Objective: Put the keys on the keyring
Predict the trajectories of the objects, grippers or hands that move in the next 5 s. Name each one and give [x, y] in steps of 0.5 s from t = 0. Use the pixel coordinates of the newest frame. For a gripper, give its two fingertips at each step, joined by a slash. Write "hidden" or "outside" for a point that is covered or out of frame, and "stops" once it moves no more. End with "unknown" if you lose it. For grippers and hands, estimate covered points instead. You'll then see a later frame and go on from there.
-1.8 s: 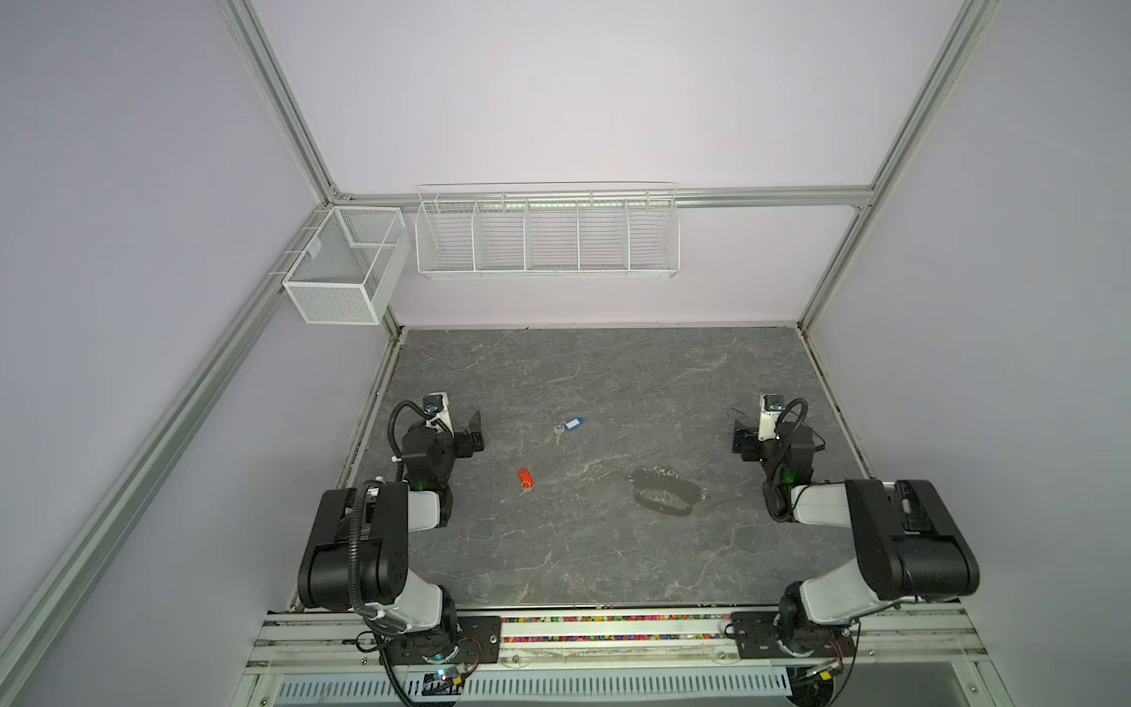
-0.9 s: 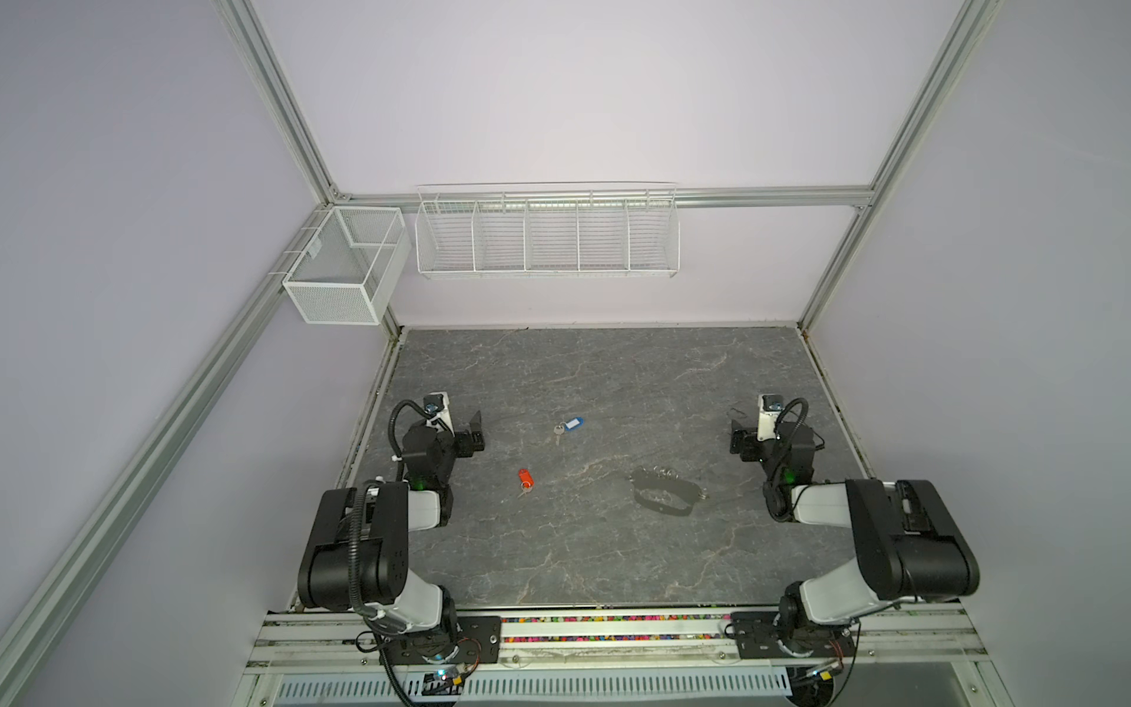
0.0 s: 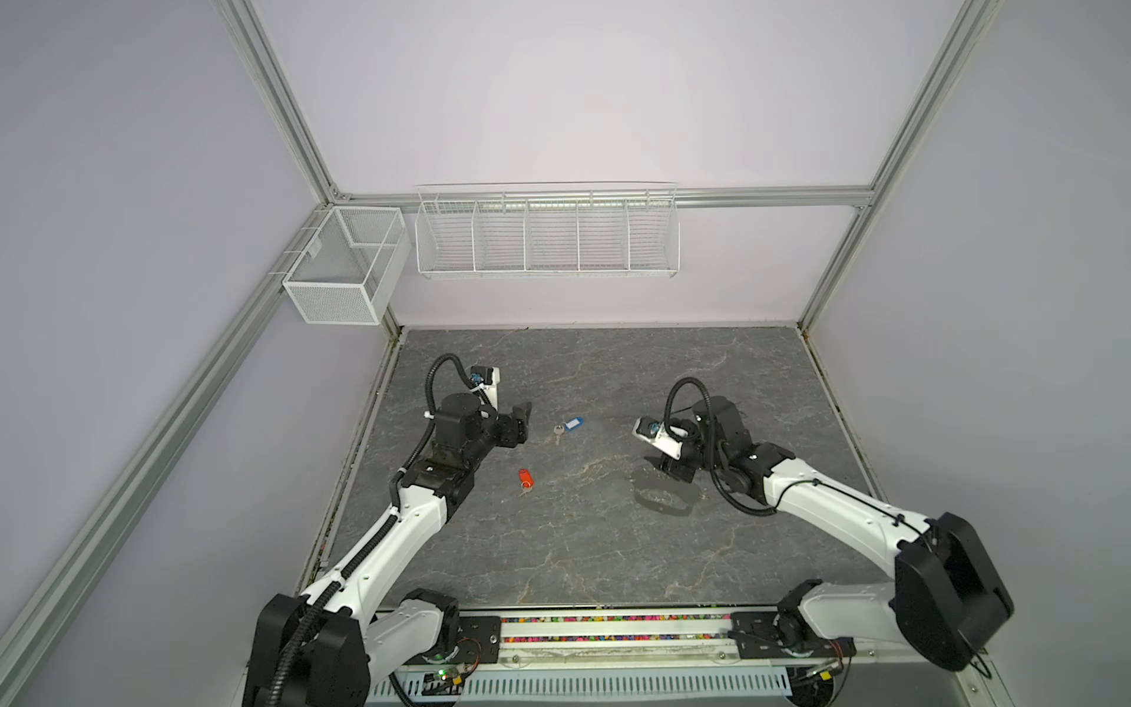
large grey metal keyring: [666, 491] [666, 491] [663, 490] [656, 487] [643, 483] [628, 481] [610, 478] [610, 478] [617, 482] stops
robot's left gripper: [494, 403]/[527, 405] [506, 418]/[534, 416] [506, 414]/[535, 413] [506, 413]/[534, 413] [535, 438]/[553, 448] [587, 446]/[595, 460] [598, 451]/[603, 464] [603, 450]/[607, 462] [610, 456]/[610, 458] stops
robot's right gripper: [647, 453]/[657, 429] [643, 487]/[644, 474] [633, 477]/[633, 468] [632, 471]/[632, 470] [629, 454]/[629, 453] [623, 459]/[623, 457] [619, 451]/[619, 450] [616, 452]/[616, 451] [615, 457]/[615, 455] [623, 455]/[624, 432] [626, 450]/[627, 436]

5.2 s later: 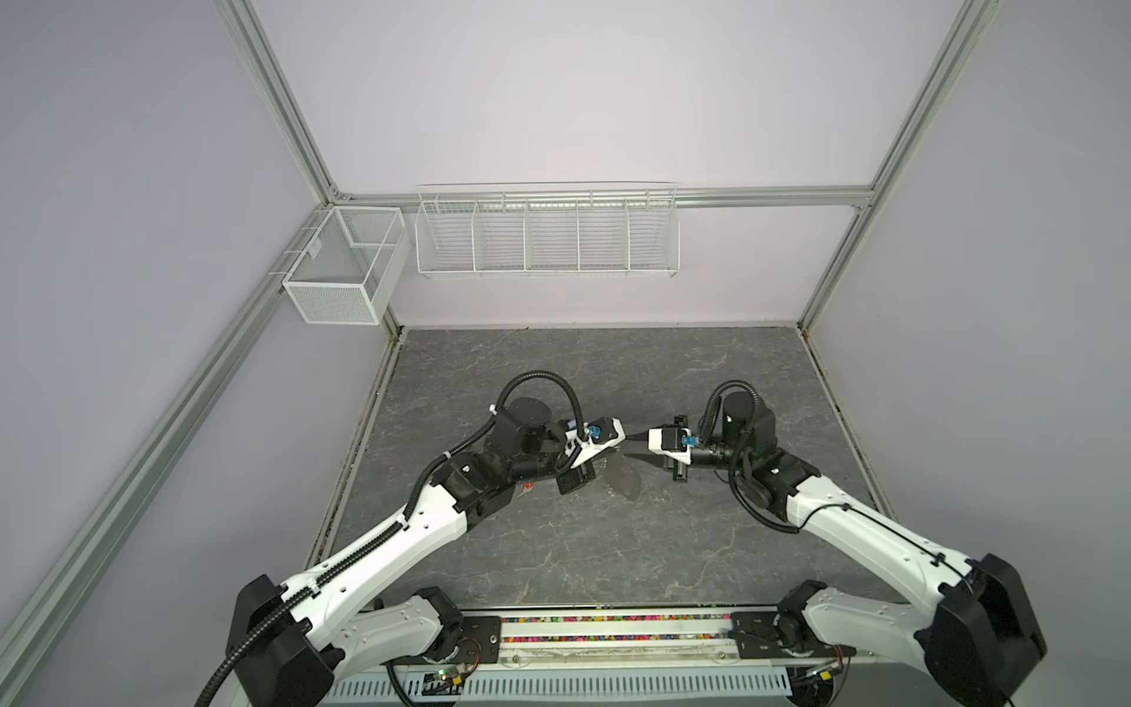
robot's left gripper: [611, 448]/[612, 449] [615, 457]/[616, 458] [622, 450]/[622, 451] [625, 452]/[625, 453] [623, 450]/[625, 458] [622, 441]/[626, 454] [628, 447]/[629, 455] [631, 451]/[631, 452] [631, 453]/[631, 454] [619, 446]/[619, 447] [628, 427]/[628, 428]
robot's right gripper: [626, 452]/[627, 438] [628, 457]/[629, 444] [630, 465]/[631, 450] [630, 456]/[631, 447] [631, 454]/[631, 452] [632, 454]/[632, 452] [633, 458]/[633, 456] [634, 456]/[634, 455] [634, 457]/[634, 456] [651, 450]/[653, 434] [647, 442]/[649, 428]

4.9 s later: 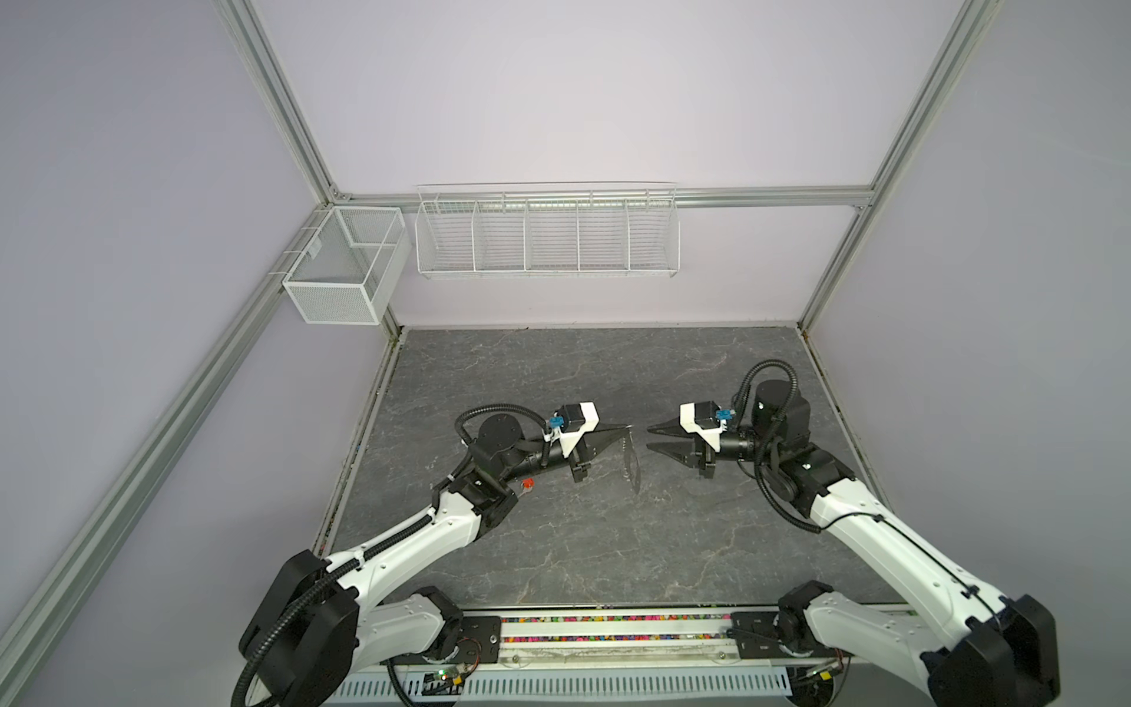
robot's left gripper: [626, 428]/[626, 429] [633, 429]/[633, 430] [634, 429]/[635, 430] [636, 429]/[637, 430] [623, 411]/[627, 426] [629, 430]/[631, 445] [632, 436]/[633, 445] [631, 437]/[631, 438] [631, 424]/[631, 425] [642, 418]/[642, 419] [649, 417]/[649, 418]

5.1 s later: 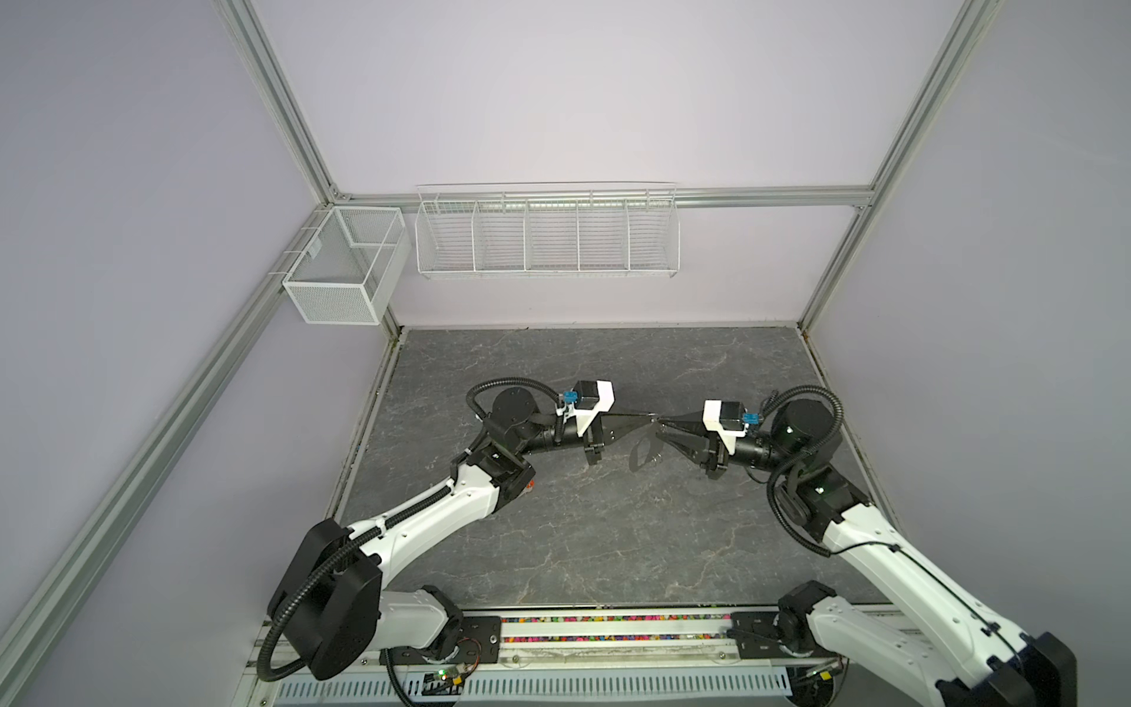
large grey metal keyring: [645, 445] [645, 470] [631, 488] stops
robot's left gripper: [649, 417]/[649, 417] [640, 440]/[640, 441] [628, 470]/[628, 471] [629, 468]/[629, 469] [630, 469]/[630, 470] stops
robot's right gripper: [657, 435]/[660, 423] [649, 444]/[652, 432] [649, 474]/[652, 465] [641, 479]/[643, 470] [634, 473]/[636, 463] [632, 482]/[632, 469] [645, 479]/[646, 463] [641, 486]/[642, 474] [635, 484]/[636, 471] stops

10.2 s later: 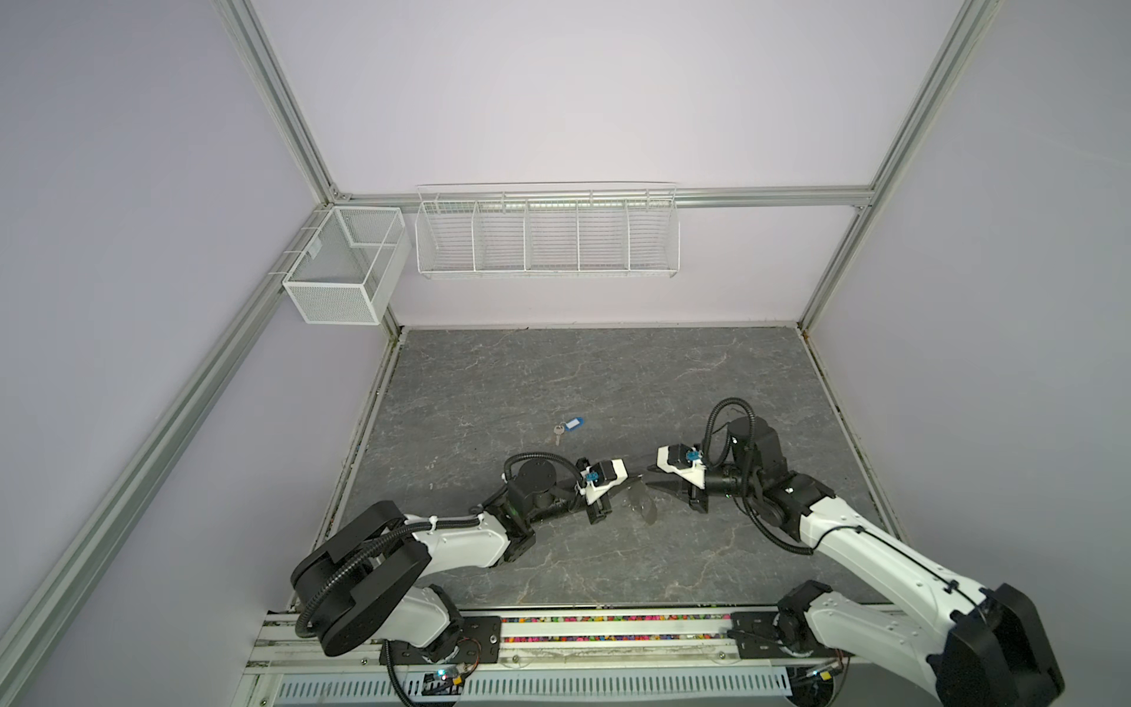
large grey metal keyring: [643, 500] [632, 502] [631, 503] [639, 502] [642, 502] [640, 504] [635, 495] [633, 487] [633, 484] stops
robot's left gripper: [638, 477]/[638, 478] [641, 478]/[641, 479] [642, 479]/[642, 480] [622, 450]/[634, 473] [578, 440]/[600, 457] [585, 455]/[605, 472] [574, 448]/[595, 461] [527, 447]/[549, 448] [543, 418]/[562, 423] [549, 426]/[571, 431] [569, 440]/[591, 443]
robot's right gripper: [647, 481]/[649, 467] [643, 486]/[644, 475] [641, 481]/[642, 477] [646, 476]/[646, 474] [650, 478]/[650, 476] [646, 480]/[646, 478] [642, 467]/[643, 466] [642, 466]/[642, 465] [640, 462]/[640, 461] stops

